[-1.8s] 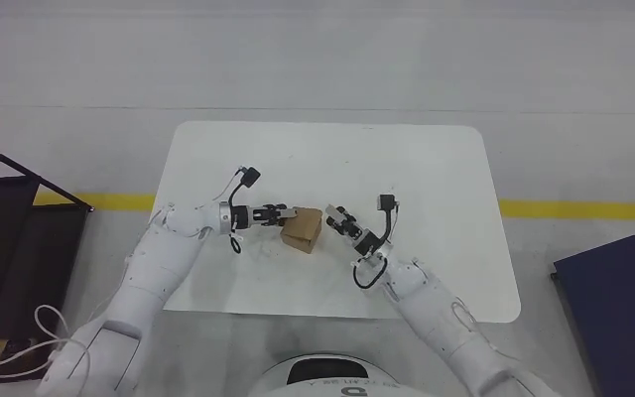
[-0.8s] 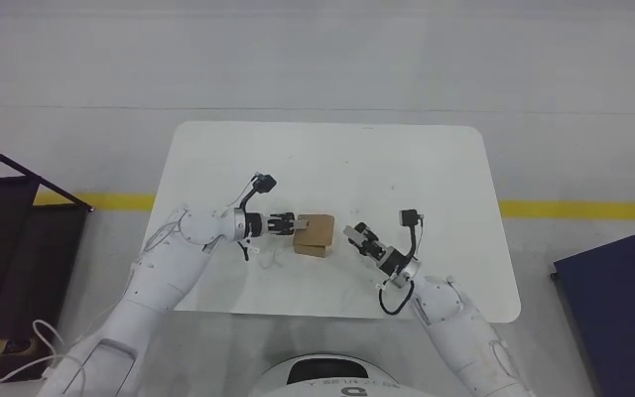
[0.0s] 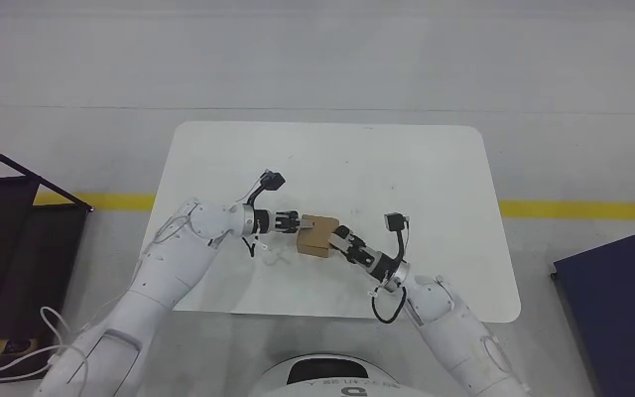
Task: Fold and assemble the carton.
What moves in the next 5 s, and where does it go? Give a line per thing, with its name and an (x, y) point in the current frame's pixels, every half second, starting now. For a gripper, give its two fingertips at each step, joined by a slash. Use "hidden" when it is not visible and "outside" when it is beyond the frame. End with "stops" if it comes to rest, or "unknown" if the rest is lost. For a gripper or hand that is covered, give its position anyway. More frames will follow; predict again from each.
left gripper: (313, 223)/(311, 226) (315, 224)/(313, 227) (315, 225)/(313, 228) (315, 225)/(313, 227) (312, 224)/(310, 226) (312, 223)/(310, 225) (313, 222)/(311, 225) (313, 222)/(311, 225) (313, 221)/(311, 224) (305, 213)/(304, 217) (305, 213)/(304, 217)

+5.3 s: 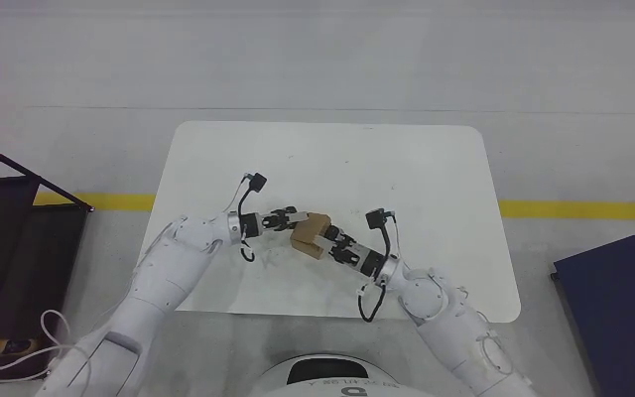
left gripper: (308, 214)/(307, 218) (310, 213)/(309, 217) (312, 214)/(311, 218) (314, 214)/(313, 218) (315, 213)/(314, 217) (315, 214)/(314, 218) (318, 214)/(317, 218) (318, 214)/(317, 218) (321, 216)/(320, 220) stops
right gripper: (315, 238)/(316, 241) (311, 234)/(313, 237) (310, 232)/(312, 235) (309, 231)/(311, 234) (310, 228)/(312, 231) (314, 225)/(316, 229) (320, 227)/(322, 231) (345, 228)/(347, 232) (352, 229)/(354, 233) (343, 232)/(345, 236) (332, 234)/(333, 238)

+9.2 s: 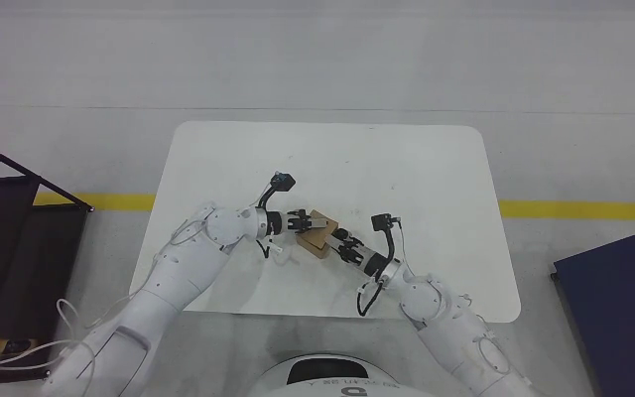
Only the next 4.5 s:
left gripper: (327, 222)/(325, 225) (328, 222)/(326, 225) (328, 222)/(326, 225) (328, 221)/(326, 224) (292, 215)/(291, 218) (255, 208)/(255, 211) stops
right gripper: (326, 237)/(327, 241) (329, 232)/(330, 236) (332, 227)/(333, 231) (335, 221)/(336, 225) (326, 222)/(328, 226) (317, 223)/(319, 227) (329, 227)/(331, 231) (341, 231)/(343, 234) (359, 218)/(360, 222) (378, 202)/(379, 206)

